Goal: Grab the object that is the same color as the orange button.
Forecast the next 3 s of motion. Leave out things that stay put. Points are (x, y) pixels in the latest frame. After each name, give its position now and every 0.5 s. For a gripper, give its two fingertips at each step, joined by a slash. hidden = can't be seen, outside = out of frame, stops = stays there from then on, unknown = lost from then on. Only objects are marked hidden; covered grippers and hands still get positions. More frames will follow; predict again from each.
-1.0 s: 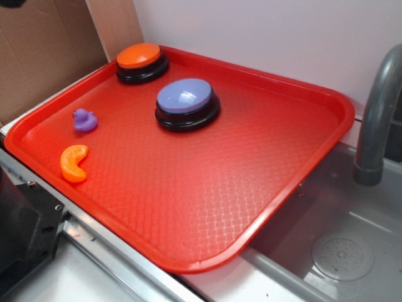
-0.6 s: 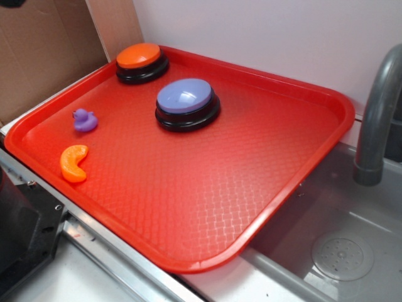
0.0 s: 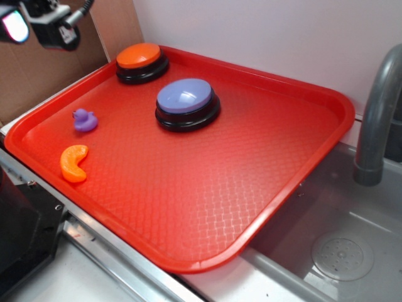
orange toy fruit slice: (73, 164) (73, 164) (73, 164) (72, 164) (69, 163) (65, 162) (65, 162)
robot's right gripper: (25, 45)/(67, 49) (53, 83)/(89, 87) (56, 119)/(88, 126) (56, 149)/(90, 154) (58, 157)/(90, 160) (62, 156)/(83, 157) (62, 156)/(83, 157)

